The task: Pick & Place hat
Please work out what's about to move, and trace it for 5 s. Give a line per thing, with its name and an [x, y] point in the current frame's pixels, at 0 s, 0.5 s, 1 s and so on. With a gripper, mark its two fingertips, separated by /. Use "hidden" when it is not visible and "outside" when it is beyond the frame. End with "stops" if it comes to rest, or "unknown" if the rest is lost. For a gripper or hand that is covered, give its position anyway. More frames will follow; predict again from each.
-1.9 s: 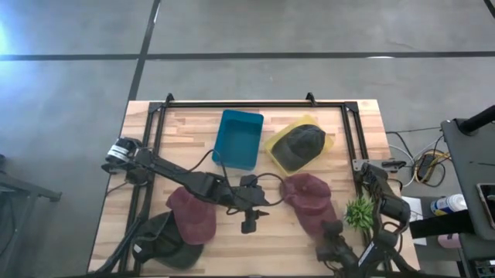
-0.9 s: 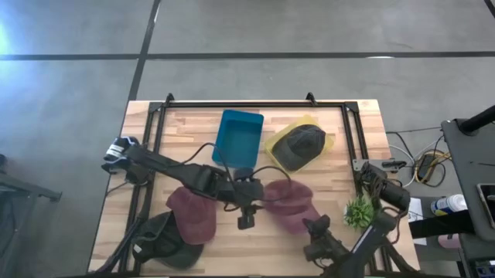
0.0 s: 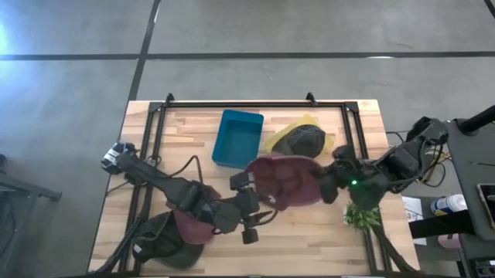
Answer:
maroon cap: [285, 181] [266, 202] [263, 211] [269, 215] [272, 210] [272, 206] [266, 208] [259, 210] [254, 209] stops
robot's left gripper: [270, 199]/[272, 210] [269, 207]/[271, 217] [262, 194]/[264, 204] [262, 198]/[264, 208] [257, 203]/[259, 214] [234, 208]/[238, 217] [259, 200]/[262, 209] [257, 192]/[261, 201] [254, 193]/[258, 202] [238, 198]/[240, 207] [233, 195]/[234, 204]
robot's right gripper: [309, 172]/[309, 172] [284, 197]/[284, 197] [286, 203]/[286, 203] [288, 203]/[289, 203] [293, 197]/[293, 197] [296, 192]/[296, 192] [288, 200]/[288, 200] [279, 198]/[279, 198] [271, 202]/[271, 202] [268, 203]/[268, 203] [266, 206]/[266, 206]

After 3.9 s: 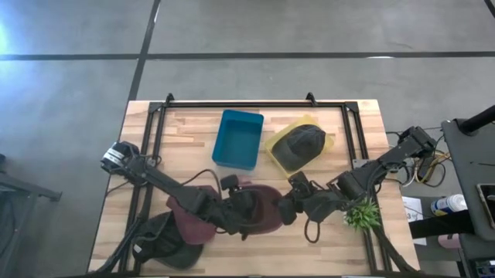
maroon cap: [254, 209] [253, 209] [252, 208] [250, 203] [249, 177] [248, 151] [246, 126] [241, 121] [238, 124] [237, 142] [237, 161]
robot's left gripper: [255, 193]/[258, 202] [244, 200]/[246, 209] [231, 201]/[232, 210] [239, 186]/[241, 195] [224, 193]/[226, 203] [205, 181]/[210, 189] [198, 169]/[204, 176] [184, 145]/[190, 153] [178, 134]/[184, 141] [181, 141]/[187, 148] [211, 159]/[216, 167]
robot's right gripper: [272, 202]/[272, 202] [267, 204]/[267, 204] [266, 204]/[266, 204] [265, 208]/[265, 208] [262, 194]/[262, 194] [259, 170]/[259, 170] [264, 127]/[264, 127] [250, 126]/[250, 126] [248, 129]/[248, 129] [259, 138]/[259, 138] [261, 161]/[261, 160]

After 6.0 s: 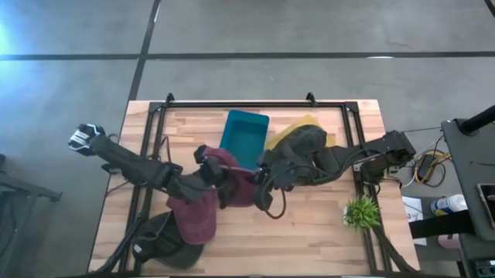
maroon cap: [230, 178] [227, 174] [239, 152] [245, 134] [246, 128] [247, 126] [245, 128] [243, 131] [238, 132] [226, 133] [224, 132]
teal plastic bin: [244, 141] [244, 141] [244, 141] [244, 141] [246, 141] [249, 139] [246, 138] [242, 137] [237, 137] [229, 137] [227, 137]
robot's left gripper: [235, 160]/[239, 169] [225, 159]/[229, 168] [213, 163]/[217, 173] [208, 164]/[212, 173] [189, 157]/[195, 164] [190, 151]/[196, 159] [192, 150]/[198, 157] [196, 153]/[203, 160] [195, 164]/[200, 171] [193, 167]/[199, 174] [193, 170]/[198, 177]
robot's right gripper: [247, 179]/[247, 179] [247, 173]/[247, 173] [251, 160]/[251, 160] [259, 138]/[259, 138] [255, 135]/[255, 135] [258, 129]/[258, 129] [263, 131]/[263, 131] [251, 135]/[251, 135] [241, 134]/[241, 134] [232, 130]/[232, 130] [227, 136]/[227, 136]

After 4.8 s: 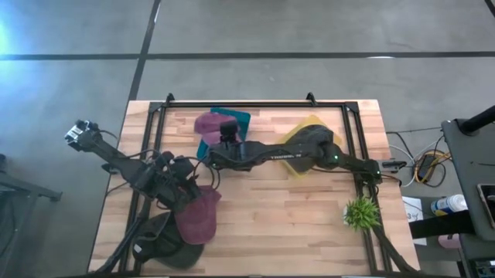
maroon cap: [219, 133] [233, 131] [242, 133] [242, 141] [242, 140] [244, 137] [245, 135] stops
teal plastic bin: [224, 137] [234, 137] [241, 139] [243, 141] [243, 140] [243, 139] stops
robot's left gripper: [193, 169]/[199, 175] [193, 169]/[198, 175] [197, 166]/[203, 173] [199, 162]/[205, 168] [199, 160]/[205, 167] [202, 161]/[207, 168] [197, 184]/[201, 191] [195, 179]/[196, 187] [197, 178]/[199, 182] [192, 184]/[193, 188] [195, 186]/[196, 190]
robot's right gripper: [224, 135]/[224, 135] [239, 134]/[239, 134] [244, 141]/[244, 141] [240, 153]/[240, 150] [237, 166]/[236, 155] [241, 156]/[241, 148] [241, 147]/[241, 139] [259, 184]/[259, 175] [269, 201]/[269, 192] stops

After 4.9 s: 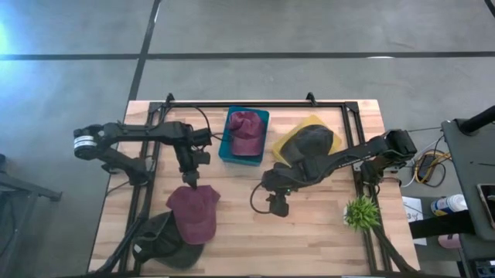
maroon cap: [194, 213] [196, 215] [198, 219] [201, 220] [212, 196] [237, 141] [245, 138] stops
robot's left gripper: [195, 184]/[196, 188] [190, 194]/[191, 197] [199, 198]/[200, 200] [198, 205]/[198, 205] [216, 190]/[216, 190] [236, 136]/[236, 136] [250, 128]/[250, 128] [245, 125]/[245, 126] [239, 113]/[240, 118] [225, 106]/[227, 113] [229, 116]/[231, 122]
robot's right gripper: [266, 201]/[267, 192] [266, 200]/[267, 192] [266, 199]/[267, 190] [267, 201]/[268, 194] [276, 199]/[277, 193] [282, 192]/[284, 187] [285, 194]/[286, 191] [286, 194]/[287, 191] [281, 185]/[283, 179] [268, 142]/[270, 139] [261, 132]/[263, 129]

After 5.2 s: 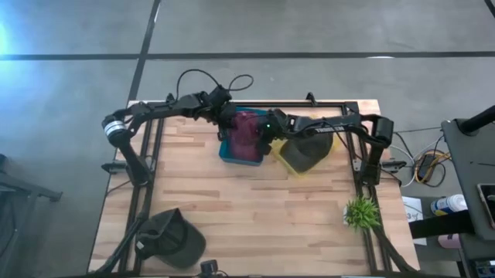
black cap with white tag: [170, 239] [170, 239] [170, 239] [170, 239] [170, 239] [170, 239] [175, 236] [179, 232] [198, 230] [219, 229] [232, 228]
robot's left gripper: [231, 119]/[232, 125] [231, 109]/[232, 115] [221, 110]/[224, 116] [204, 157]/[205, 163] [181, 195]/[179, 202] [167, 207]/[167, 214] [170, 213]/[173, 219] [181, 213]/[181, 214] [228, 177]/[228, 177] [228, 214]/[228, 214] [247, 187]/[247, 187]
robot's right gripper: [259, 133]/[260, 130] [261, 131]/[263, 128] [268, 136]/[270, 133] [266, 173]/[268, 169] [268, 193]/[269, 188] [264, 211]/[266, 203] [268, 221]/[271, 213] [270, 226]/[273, 218] [273, 209]/[275, 202] [273, 209]/[276, 203] [269, 211]/[272, 205]

